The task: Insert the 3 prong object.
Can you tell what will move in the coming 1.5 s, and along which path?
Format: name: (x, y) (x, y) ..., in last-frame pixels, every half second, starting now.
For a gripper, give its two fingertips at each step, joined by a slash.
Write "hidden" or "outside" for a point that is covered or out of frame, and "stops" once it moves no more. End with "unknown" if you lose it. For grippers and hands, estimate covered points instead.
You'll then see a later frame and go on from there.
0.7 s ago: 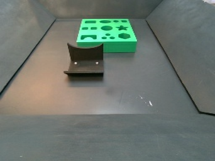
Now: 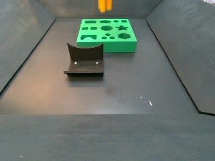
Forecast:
orange three-prong peg: (105, 1) (99, 9) (101, 15) (106, 20)
robot gripper: outside (91, 4)/(109, 7) (96, 11)/(110, 15) (102, 15)/(114, 20)

